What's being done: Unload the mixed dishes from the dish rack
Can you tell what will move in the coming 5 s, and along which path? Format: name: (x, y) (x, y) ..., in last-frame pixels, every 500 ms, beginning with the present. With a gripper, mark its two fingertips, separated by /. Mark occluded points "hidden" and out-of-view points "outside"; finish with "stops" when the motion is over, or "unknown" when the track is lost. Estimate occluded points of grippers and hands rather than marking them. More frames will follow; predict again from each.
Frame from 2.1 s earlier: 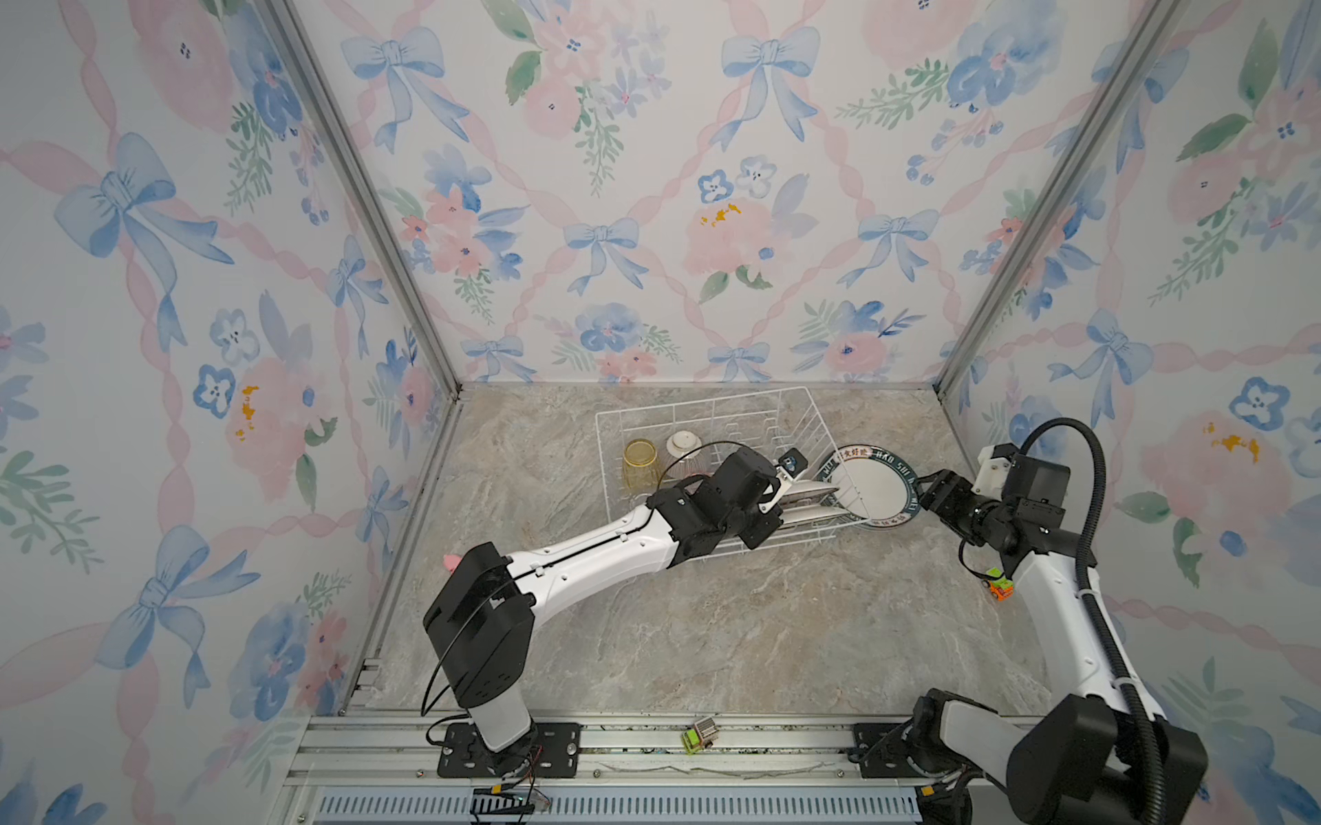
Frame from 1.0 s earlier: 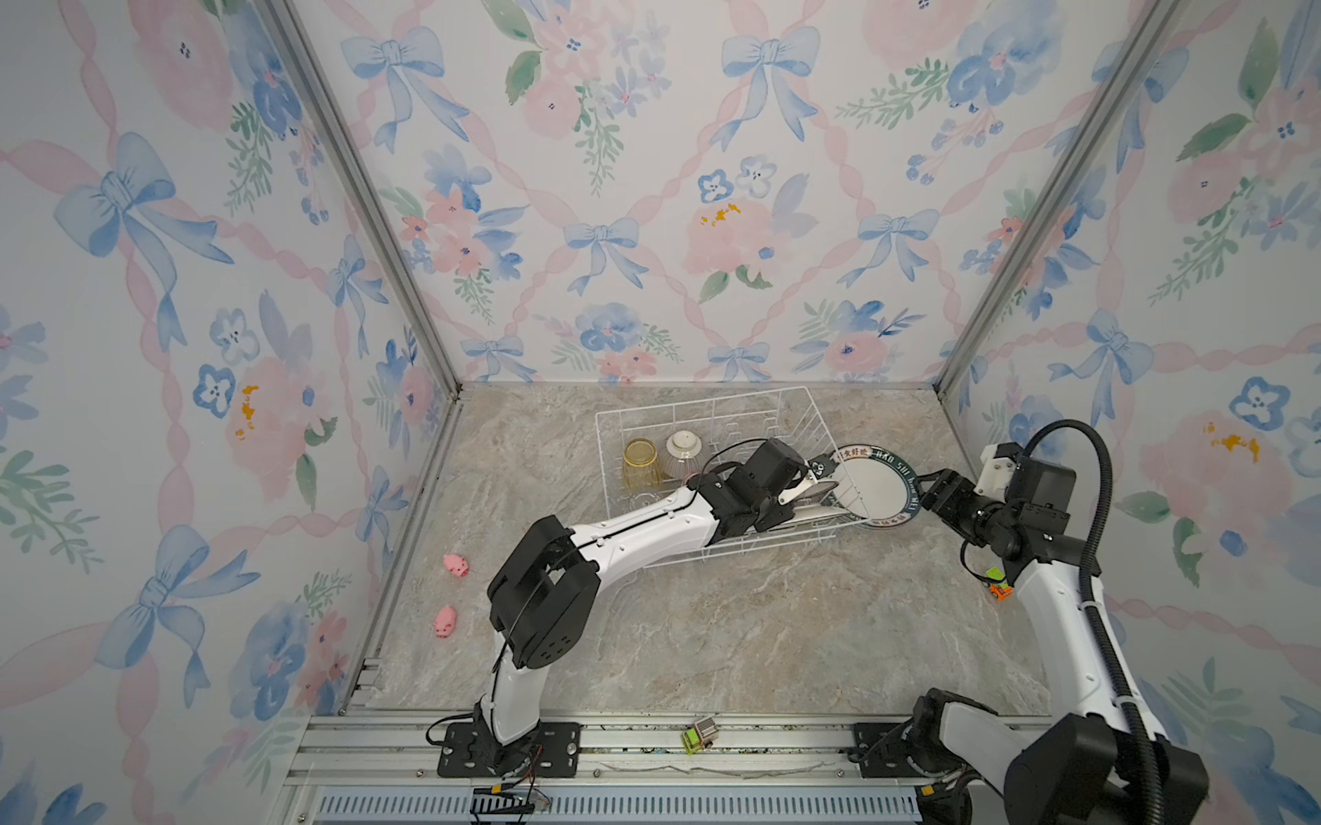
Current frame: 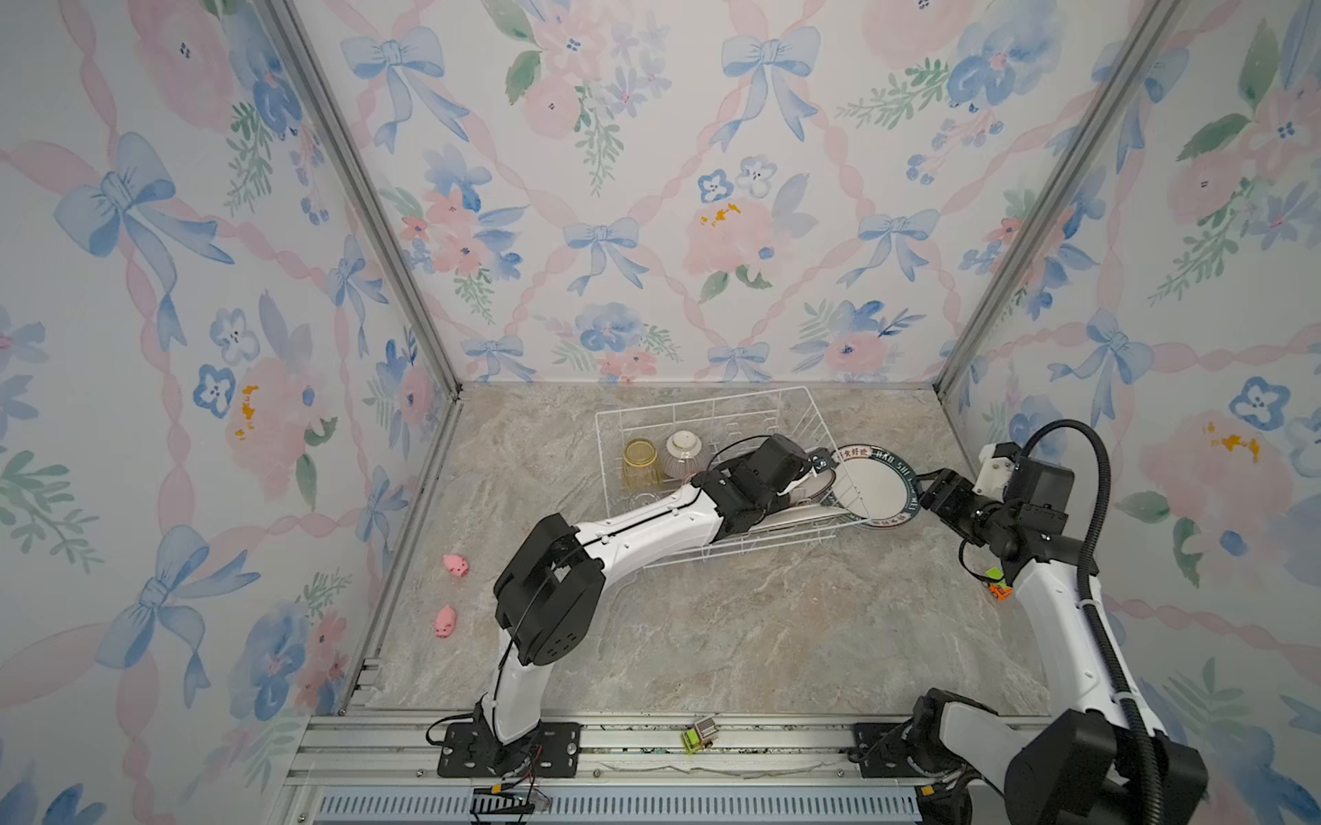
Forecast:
orange sunburst plate: (789, 491) (789, 472) (780, 427) (751, 462) (765, 467) (776, 465) (778, 457) (834, 433) (883, 446) (927, 469) (909, 477)
robot's left gripper: (766, 466)/(767, 469) (762, 448)/(763, 450) (740, 411)/(742, 414) (719, 430)/(722, 431) (724, 436)/(727, 437) (734, 430)/(736, 431) (733, 424)/(742, 428) (710, 443)/(728, 450) (708, 498)/(729, 508) stops
robot's right gripper: (913, 480)/(941, 501) (912, 479)/(940, 500) (905, 473)/(930, 491) (866, 463)/(880, 469) (826, 476)/(831, 475) (809, 480)/(810, 479) (806, 469)/(806, 469) (845, 457)/(845, 457) (939, 461)/(940, 463) (954, 491)/(956, 493) (922, 495)/(924, 498)

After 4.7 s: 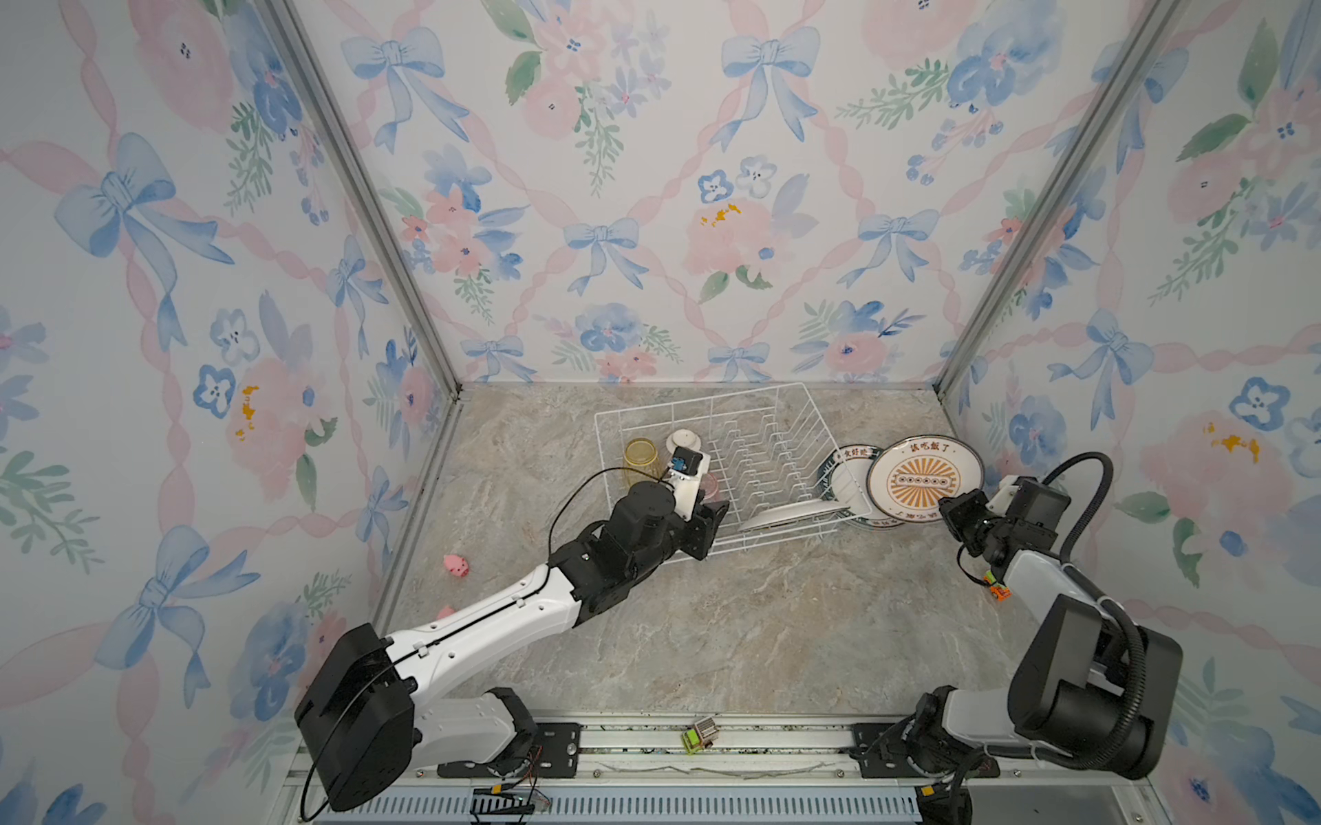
orange sunburst plate: (925, 478) (898, 476) (890, 476) (883, 481) (878, 482) stops
robot's left gripper: (706, 494)/(727, 505) (708, 491)/(730, 501) (708, 491)/(730, 502) (708, 491)/(730, 501) (705, 489)/(727, 500) (703, 494)/(724, 505) (725, 499)/(741, 509) (786, 531)/(797, 549) (786, 511)/(794, 525) (790, 509)/(795, 518) (786, 498)/(787, 500)
robot's right gripper: (941, 500)/(943, 502) (913, 498)/(914, 500) (904, 500)/(905, 502) (898, 497)/(902, 506) (901, 498)/(913, 516) (895, 507)/(914, 526) (914, 501)/(936, 522) (916, 489)/(938, 509) stops

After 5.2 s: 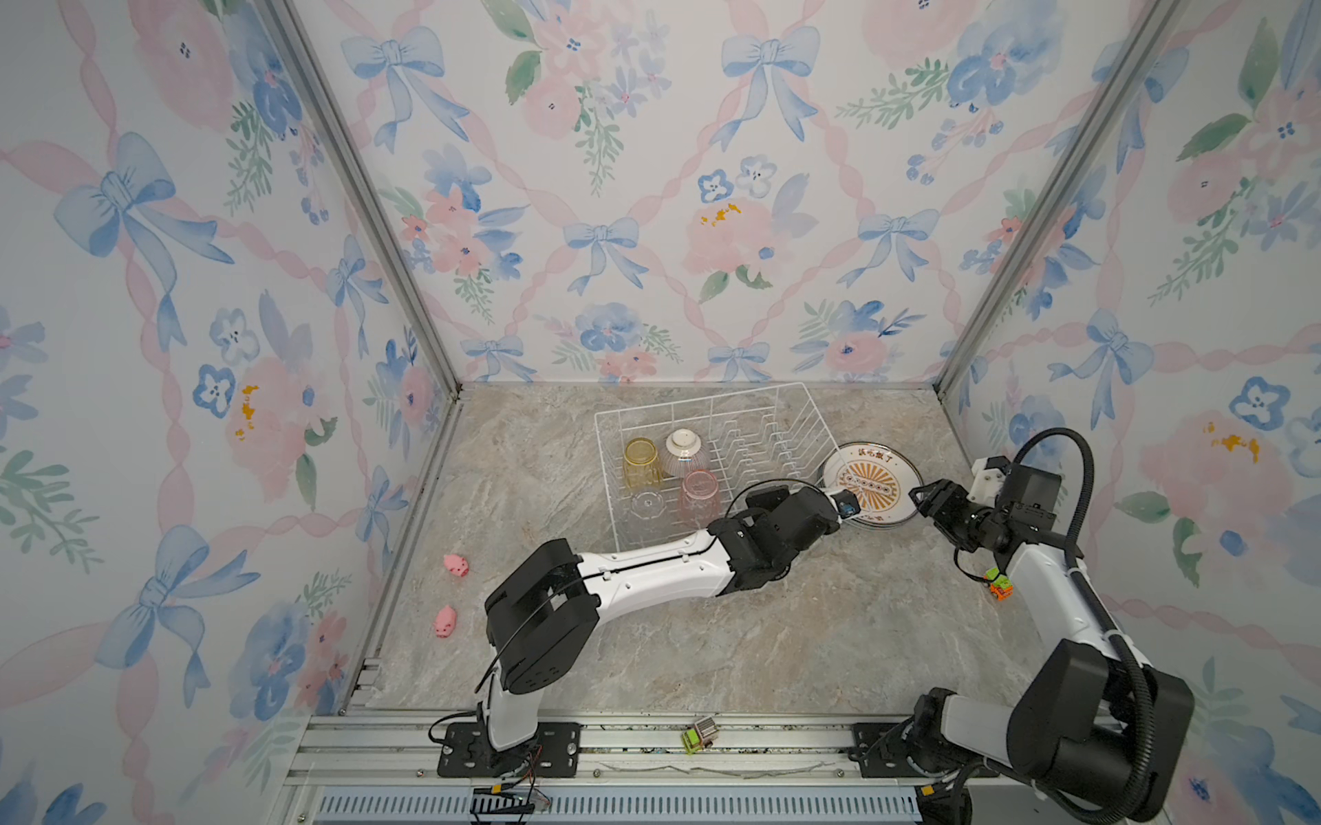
white plate with thin dark rim: (793, 514) (789, 488) (777, 448) (777, 456) (787, 455) (794, 452) (819, 443) (852, 429) (926, 453) (909, 472) (888, 471)
robot's left gripper: (784, 494)/(785, 495) (780, 470)/(780, 471) (737, 426)/(737, 426) (725, 444)/(726, 444) (730, 441)/(731, 441) (739, 439)/(739, 440) (734, 435)/(746, 441) (709, 448)/(724, 455) (664, 486)/(684, 493) stops
robot's right gripper: (912, 492)/(933, 512) (913, 487)/(932, 507) (905, 469)/(919, 480) (852, 466)/(858, 466) (837, 471)/(841, 470) (821, 469)/(822, 468) (819, 468)/(820, 468) (877, 449)/(878, 450) (942, 479)/(944, 481) (926, 494)/(927, 496) (901, 490)/(902, 492)

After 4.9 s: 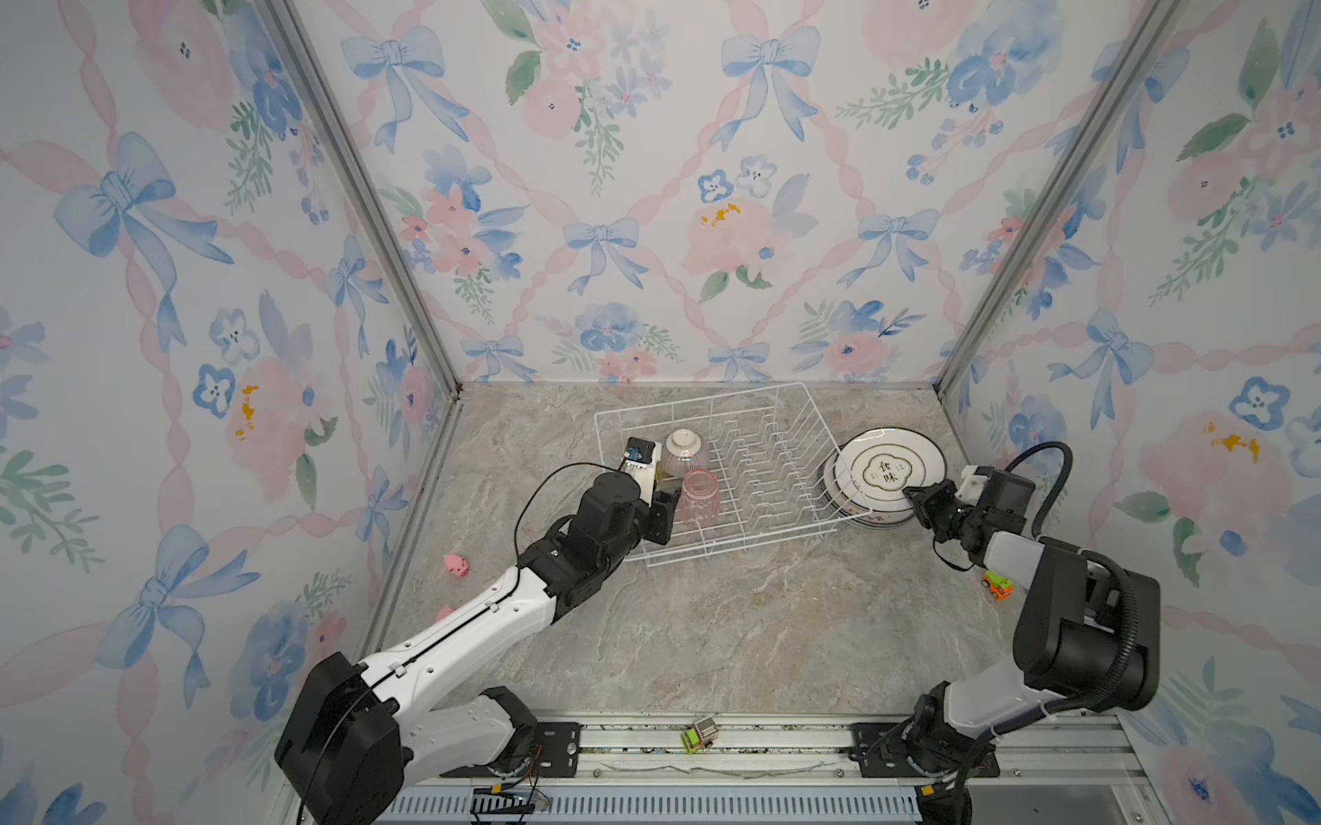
robot's left gripper: (657, 484)/(679, 490) (656, 485)/(679, 491) (653, 486)/(675, 493) (646, 490)/(669, 496) (639, 500)/(662, 506) (593, 504)/(610, 504) (606, 516)/(620, 515) (614, 514)/(622, 513) (610, 511)/(615, 510) (604, 513)/(609, 512) (601, 520)/(606, 520)
robot's right gripper: (905, 490)/(906, 492) (894, 493)/(895, 495) (889, 498)/(894, 508) (894, 498)/(908, 517) (898, 511)/(917, 530) (904, 473)/(923, 485) (854, 483)/(868, 491) (851, 477)/(858, 481) (846, 479)/(847, 480) (846, 497)/(847, 497) (847, 509)/(848, 509)

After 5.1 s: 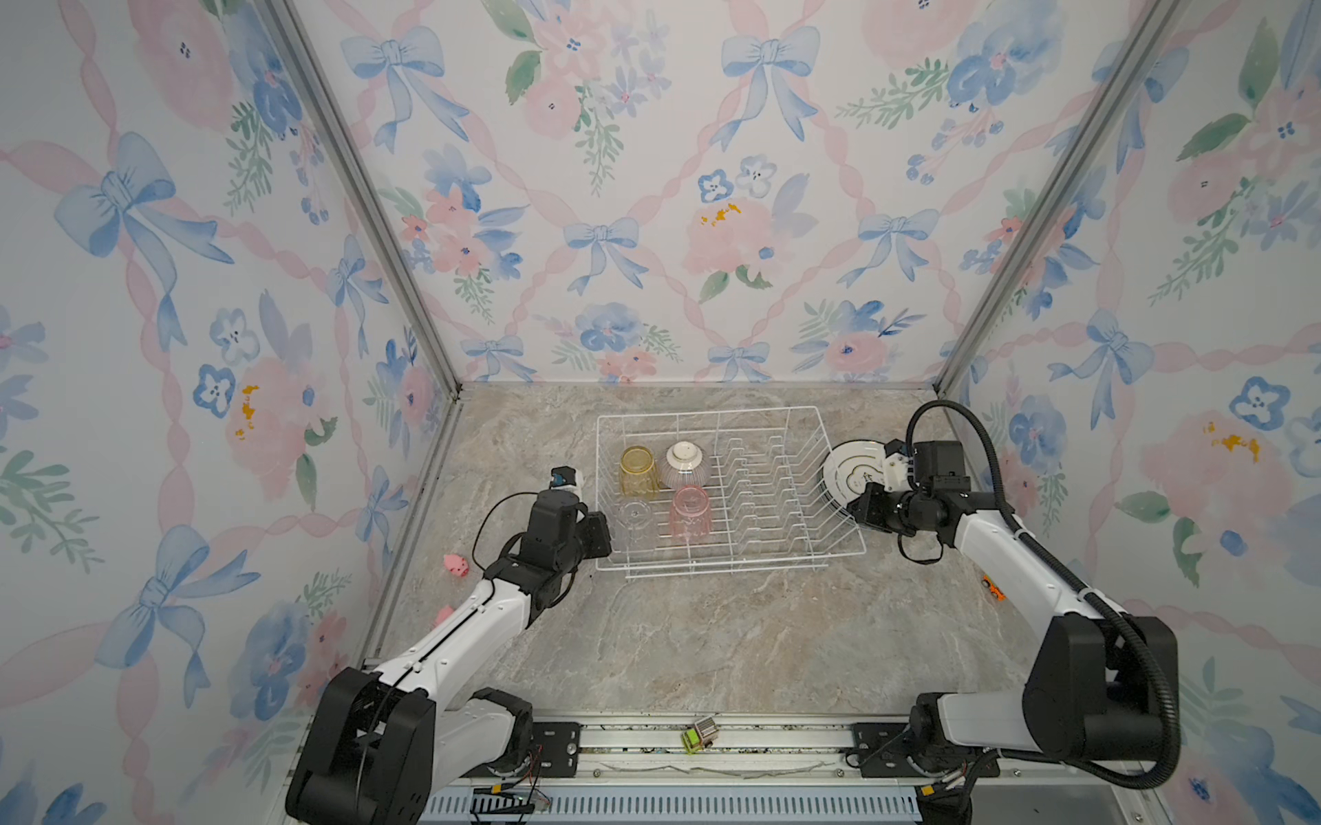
robot's left gripper: (601, 521)/(606, 521) (606, 522)/(625, 523) (649, 488)/(678, 496) (686, 497)/(721, 510) (690, 497)/(726, 511) (687, 494)/(725, 511) (680, 493)/(721, 512) (677, 502)/(717, 520) (682, 504)/(714, 519) (683, 503)/(714, 516) (684, 488)/(715, 501)
robot's right gripper: (847, 508)/(848, 509) (842, 492)/(869, 500) (851, 482)/(879, 491) (844, 478)/(871, 487) (840, 476)/(867, 484) (837, 476)/(863, 485) (836, 478)/(862, 487) (836, 478)/(862, 487) (837, 477)/(862, 486) (835, 477)/(860, 486) (817, 485)/(827, 490)

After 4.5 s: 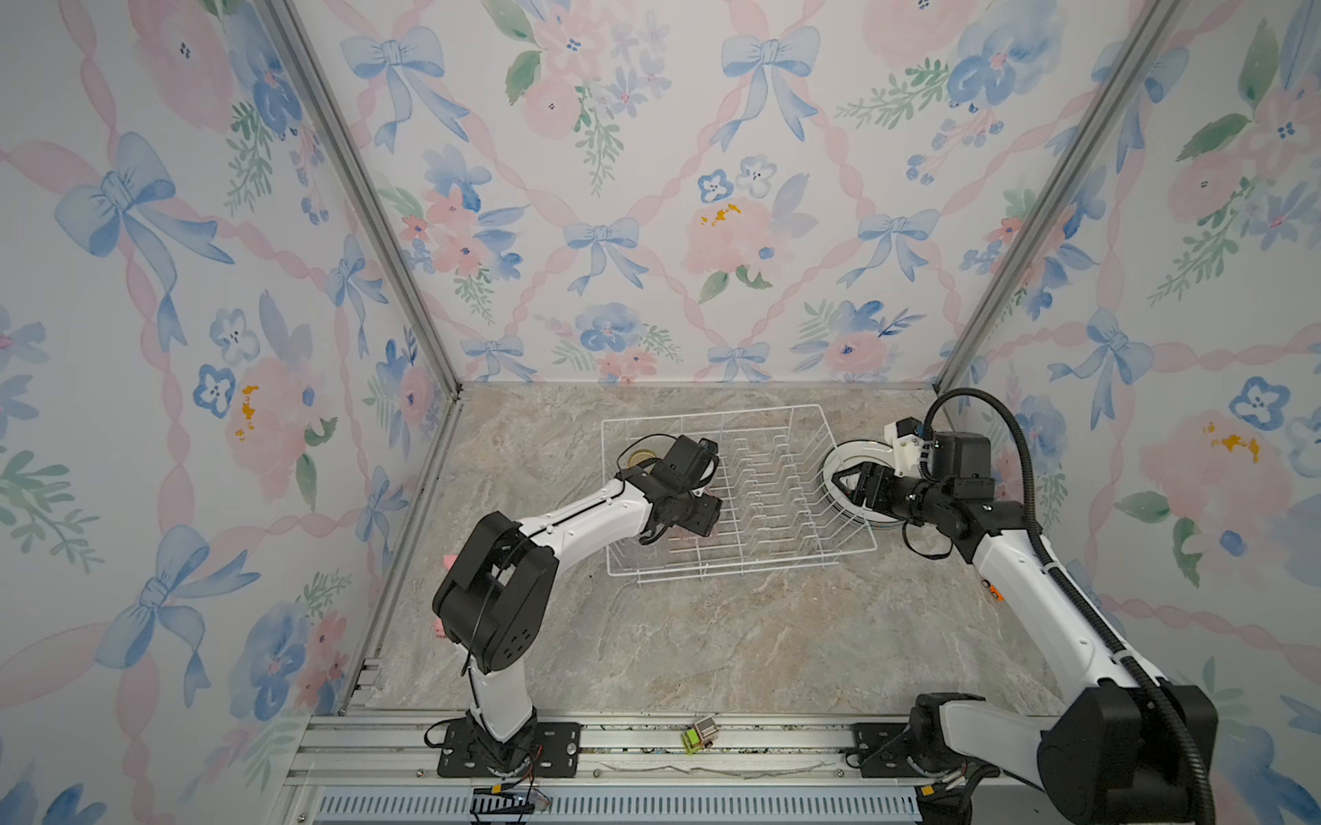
pink translucent cup: hidden hidden hidden (714, 456) (722, 450) (733, 441) (736, 441) (773, 445) (797, 458) hidden hidden
robot's left gripper: (684, 503)/(714, 516) (684, 487)/(715, 499) (698, 458)/(724, 468) (711, 452)/(732, 460) (716, 450)/(736, 458) (727, 444)/(744, 452) (726, 443)/(742, 450) (715, 455)/(739, 471) (695, 485)/(732, 501) (656, 497)/(704, 514) (639, 502)/(691, 519)
robot's right gripper: (834, 477)/(858, 486) (815, 485)/(825, 490) (779, 502)/(782, 505) (767, 476)/(763, 480) (758, 474)/(753, 478) (753, 459)/(751, 460) (753, 454)/(751, 454) (768, 446)/(769, 446) (803, 521)/(805, 520) (819, 620)/(821, 618) (809, 639)/(811, 638)

